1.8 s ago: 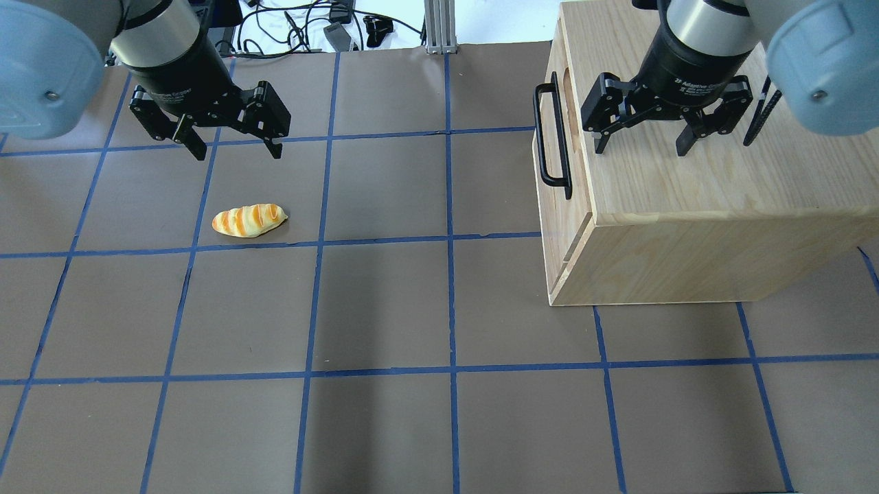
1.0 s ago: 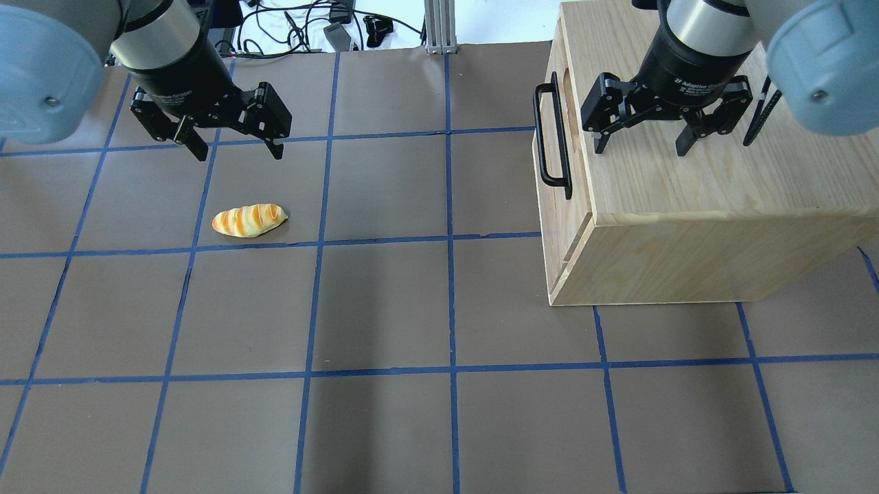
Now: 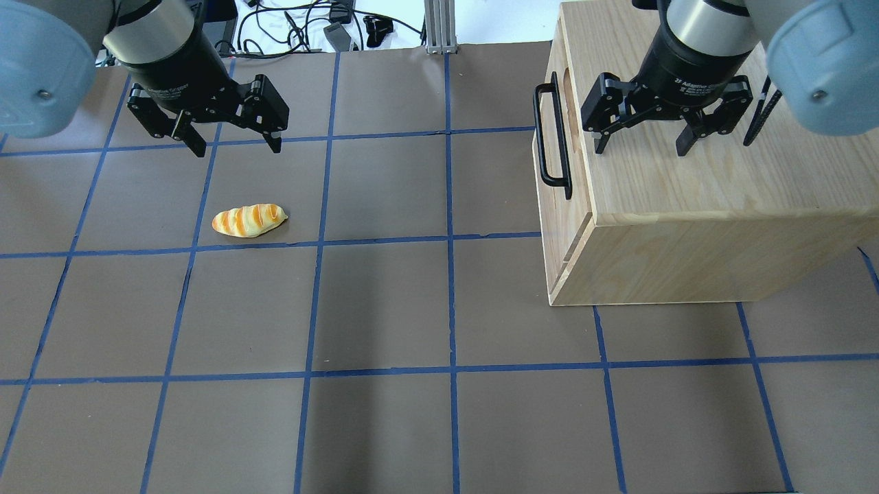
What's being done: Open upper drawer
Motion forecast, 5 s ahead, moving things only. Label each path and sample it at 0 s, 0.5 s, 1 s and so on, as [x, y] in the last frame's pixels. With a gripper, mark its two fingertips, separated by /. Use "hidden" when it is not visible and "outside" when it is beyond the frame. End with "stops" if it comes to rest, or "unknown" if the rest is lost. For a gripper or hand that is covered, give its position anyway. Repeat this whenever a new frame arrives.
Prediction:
robot's left gripper: [207, 151]/[277, 147] [215, 155]/[283, 151] [255, 158]/[322, 152] [338, 151]/[402, 142] [393, 151]/[454, 139] [434, 149]/[494, 132] [462, 153]/[521, 133] [476, 152]/[535, 132] [486, 156]/[544, 137] stops

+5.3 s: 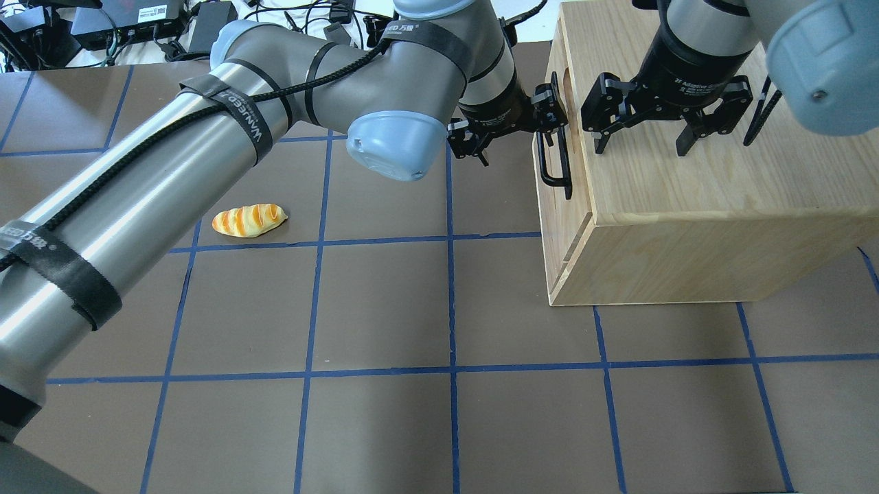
wooden drawer with black handle: [668, 139] [668, 139] [666, 139] [662, 139] [657, 139] [655, 139] [655, 139] [655, 139] [655, 139] [650, 139] [640, 139]
robot's left gripper: [489, 160]/[547, 142] [488, 161]/[546, 143] [485, 157]/[543, 141] [478, 151]/[537, 138] [473, 146]/[532, 135] [470, 143]/[529, 132] [461, 138]/[520, 127] [469, 138]/[528, 122] [472, 142]/[530, 126] [468, 144]/[525, 129] [457, 141]/[515, 130]

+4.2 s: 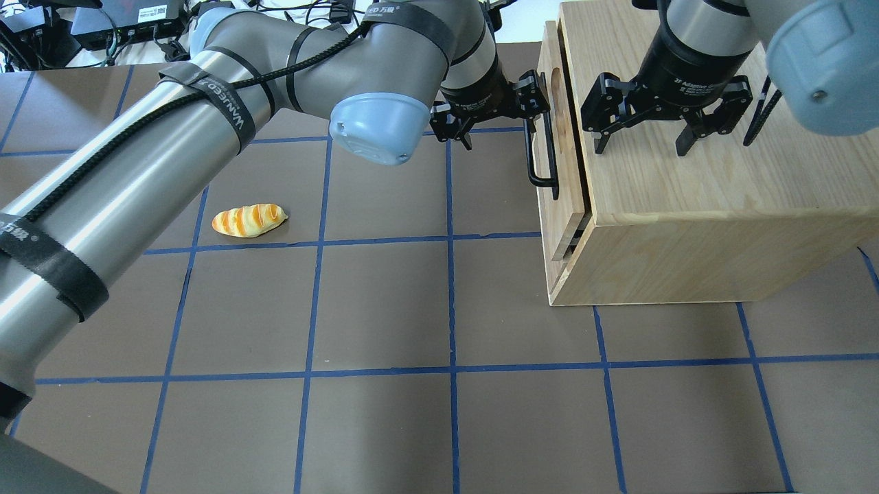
wooden drawer with black handle: [655, 139] [645, 139] [635, 140] [619, 140] [599, 140] [590, 140] [581, 140] [574, 141] [566, 141] [554, 141] [541, 141]
robot's left gripper: [471, 144]/[529, 128] [462, 143]/[520, 130] [454, 140]/[512, 130] [436, 134]/[494, 126] [419, 131]/[476, 124] [412, 129]/[468, 122] [401, 127]/[457, 121] [394, 126]/[450, 121] [389, 123]/[445, 120] [379, 118]/[435, 116] [366, 116]/[421, 114]

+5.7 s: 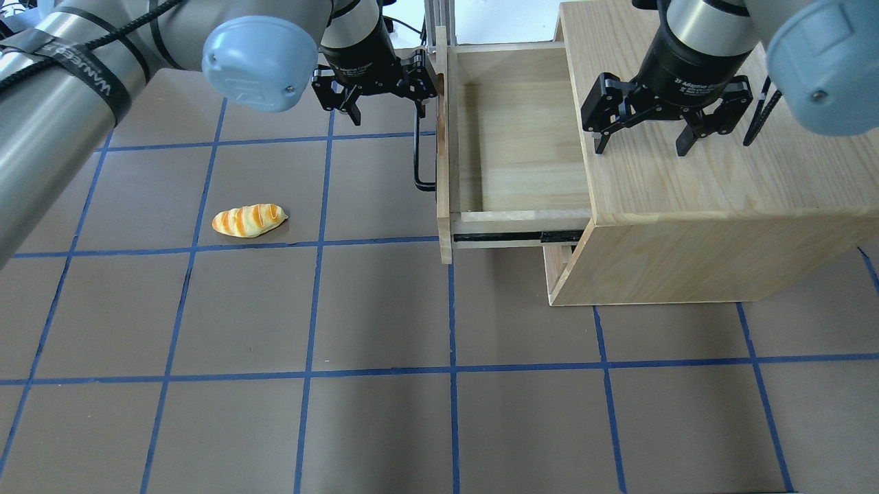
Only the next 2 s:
robot's left gripper: [361, 119]/[420, 112] [341, 106]/[406, 97] [281, 90]/[347, 79] [208, 93]/[279, 92] [198, 125]/[268, 130]

